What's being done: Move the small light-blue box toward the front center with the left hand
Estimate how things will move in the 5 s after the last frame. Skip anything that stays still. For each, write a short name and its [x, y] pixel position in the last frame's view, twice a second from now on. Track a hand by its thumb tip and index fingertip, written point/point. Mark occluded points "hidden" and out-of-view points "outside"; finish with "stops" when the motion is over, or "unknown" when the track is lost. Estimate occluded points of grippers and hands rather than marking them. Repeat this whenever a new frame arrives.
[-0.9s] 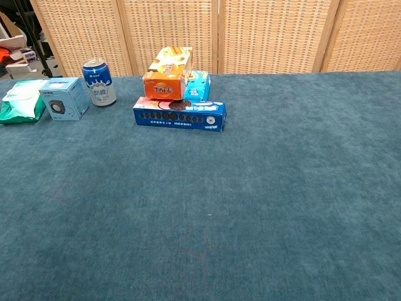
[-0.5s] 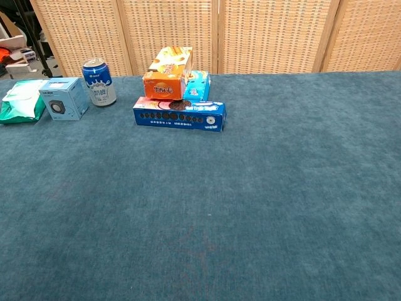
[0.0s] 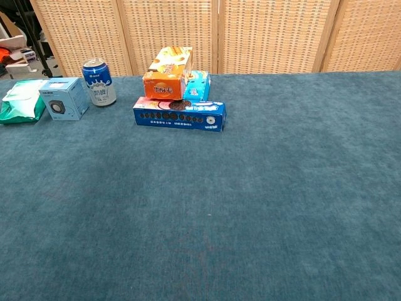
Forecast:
small light-blue speaker box: [65, 98] [65, 98] [64, 99] [64, 102] [56, 85] [28, 126] [4, 157] [11, 164] [11, 164] [1, 167] [27, 145]
left robot hand: outside [26, 98]/[40, 53] [61, 109]/[65, 66] [67, 108]/[73, 77] [57, 91]/[69, 60] [15, 132]/[41, 94] [0, 166]/[16, 125] [0, 166]/[26, 110] [4, 183]/[44, 125] [2, 176]/[20, 147] [24, 147]/[36, 117]

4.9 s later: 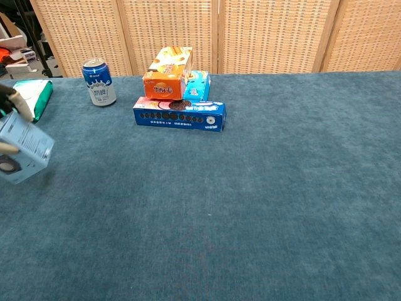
small light-blue speaker box: [19, 147] [59, 135] [76, 160] [79, 167] [78, 167] [78, 167] [78, 167] [80, 157] [84, 119] [81, 131] [78, 153]
left robot hand: [18, 150]/[31, 120] [49, 132]/[54, 104] [70, 163]/[77, 132] [57, 164]/[68, 105] [71, 158]/[79, 97] [98, 160]/[100, 110] [108, 160]/[106, 120] [109, 147]/[106, 116] [97, 106]/[98, 75] [83, 115]/[85, 85] [81, 138]/[81, 97]

